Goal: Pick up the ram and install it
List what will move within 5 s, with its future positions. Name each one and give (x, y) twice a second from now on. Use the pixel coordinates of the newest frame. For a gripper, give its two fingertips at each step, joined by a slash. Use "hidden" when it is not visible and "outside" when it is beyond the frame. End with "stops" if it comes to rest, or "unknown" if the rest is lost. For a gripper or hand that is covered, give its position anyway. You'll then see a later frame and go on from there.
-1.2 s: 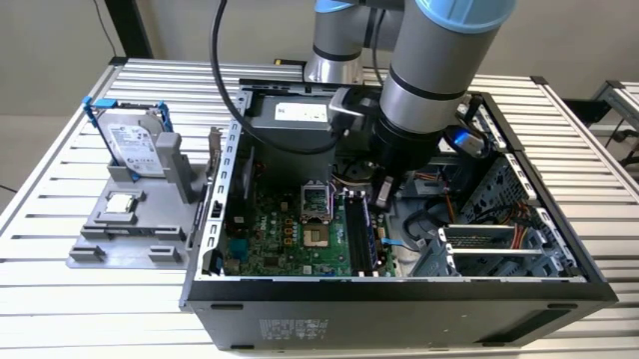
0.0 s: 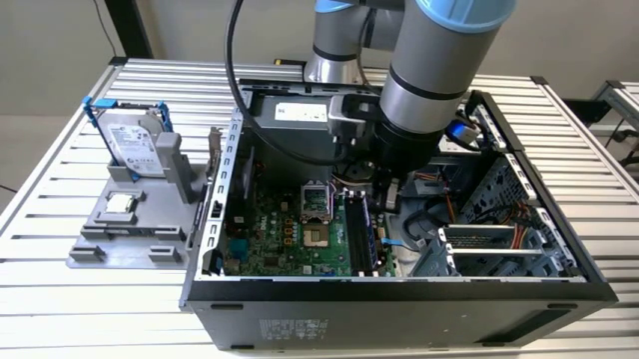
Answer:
gripper: (375, 210)/(375, 210) (375, 210)/(375, 210) (375, 210)/(375, 210) (375, 210)/(375, 210) (375, 210)/(375, 210) (374, 213)/(374, 213) (373, 217)/(373, 217) (371, 222)/(371, 222) (370, 226)/(370, 226) (371, 222)/(371, 222) (374, 214)/(374, 214)

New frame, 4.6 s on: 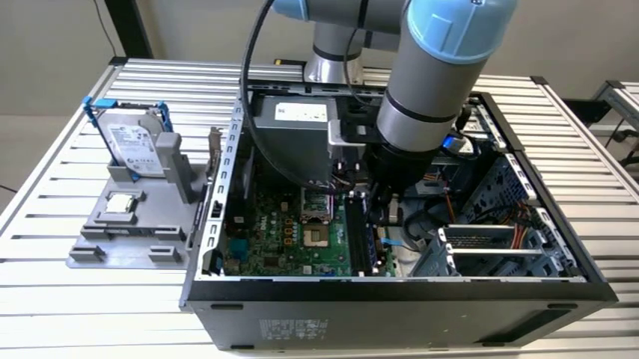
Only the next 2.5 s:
gripper: (371, 220)/(371, 220) (374, 212)/(374, 212) (376, 206)/(376, 206) (378, 200)/(378, 200) (380, 195)/(380, 195) (383, 187)/(383, 187)

